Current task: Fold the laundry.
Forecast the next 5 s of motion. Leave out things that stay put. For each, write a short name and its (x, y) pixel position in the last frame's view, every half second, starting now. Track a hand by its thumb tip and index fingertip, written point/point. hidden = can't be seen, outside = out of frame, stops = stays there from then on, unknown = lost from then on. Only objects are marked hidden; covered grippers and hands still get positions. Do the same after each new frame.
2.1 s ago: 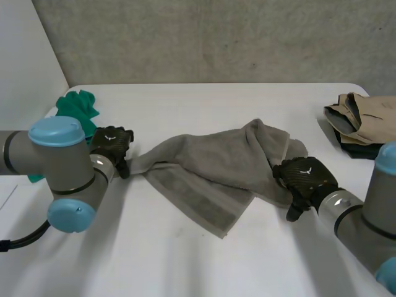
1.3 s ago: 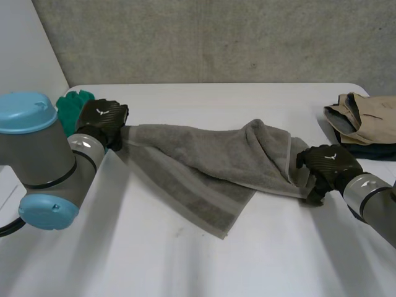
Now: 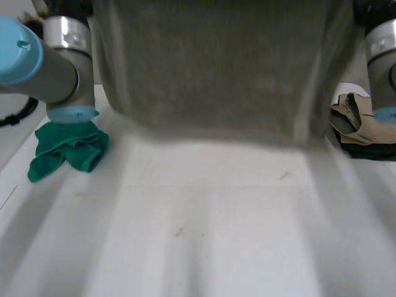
gray towel: (223, 62) (220, 101) (221, 178) (229, 168) (238, 172) (247, 175) (250, 178) (230, 178) (219, 177) (203, 178) (203, 183)
left robot hand: (87, 14)/(87, 1) (109, 121)/(112, 94) (108, 210)/(114, 193) (123, 143)/(128, 124) (119, 149)/(127, 117) (115, 154)/(126, 110) (117, 160)/(129, 106) (140, 167)/(155, 114) (147, 173)/(164, 119) (149, 166)/(163, 106) (178, 170)/(191, 108)
right robot hand: (361, 22)/(359, 3) (330, 112)/(316, 80) (345, 203)/(325, 177) (320, 149)/(307, 127) (323, 144)/(309, 120) (327, 139)/(311, 112) (324, 142)/(308, 114) (296, 179)/(283, 150) (262, 196)/(248, 169) (198, 191)/(180, 153) (231, 182)/(215, 126)

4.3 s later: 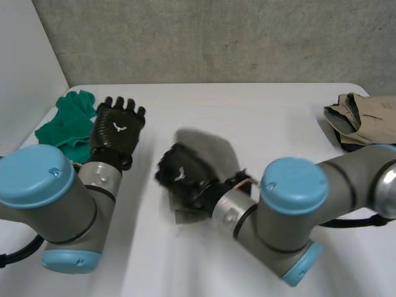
gray towel: (203, 174) (204, 183) (203, 183) (201, 183) (194, 170) (246, 144) (376, 45) (377, 106) stops
green towel: (69, 137) (69, 137) (69, 137) (69, 137) (69, 137) (69, 137) (69, 137) (69, 137) (69, 137) (79, 141) (129, 162)
left robot hand: (127, 166)/(142, 109) (181, 165)/(193, 101) (174, 178)/(188, 118) (190, 160)/(224, 95) (195, 158)/(233, 91) (195, 160)/(233, 94) (196, 159)/(233, 92) (198, 166)/(236, 99) (175, 153)/(209, 87) (74, 122)/(88, 70) (112, 151)/(128, 96)
right robot hand: (179, 199)/(158, 176) (226, 178)/(213, 119) (238, 188)/(217, 137) (223, 218)/(201, 169) (214, 197)/(200, 164) (267, 148)/(257, 119) outside outside outside (280, 150)/(256, 89) (289, 165)/(266, 107)

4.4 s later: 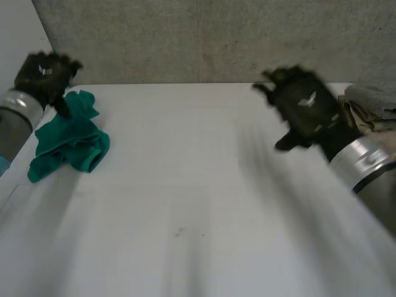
green towel: (69, 137) (119, 158) (168, 178) (218, 198) (218, 198) (218, 197) (217, 194) (213, 191) (205, 188) (196, 147) (211, 102)
left robot hand: (67, 116)/(80, 65) (105, 146)/(120, 91) (142, 175)/(159, 117) (180, 204)/(199, 142) (211, 226)/(228, 178) (221, 228)/(237, 190) (201, 200)/(214, 166) (176, 176)/(187, 143) (147, 155)/(155, 120) (130, 104)/(135, 67) (126, 90)/(135, 48)
right robot hand: (278, 147)/(254, 86) (287, 162)/(264, 103) (297, 177)/(273, 121) (306, 192)/(283, 138) (306, 204)/(281, 151) (303, 214)/(279, 162) (295, 221)/(276, 170) (281, 225)/(268, 178) (259, 225)/(252, 186) (260, 148)/(248, 114) (269, 113)/(254, 81)

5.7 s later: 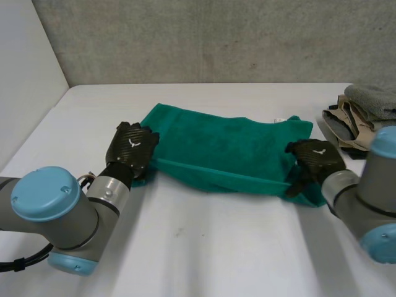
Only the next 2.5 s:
left robot hand: (145, 175)/(157, 139) (135, 170)/(147, 132) (136, 179)/(148, 140) (137, 189)/(150, 148) (145, 194)/(154, 157) (150, 197)/(156, 163)
right robot hand: (288, 194)/(287, 150) (315, 215)/(299, 173) (330, 192)/(317, 159) (345, 170)/(334, 145) (350, 170)/(340, 147) (353, 171)/(343, 148)

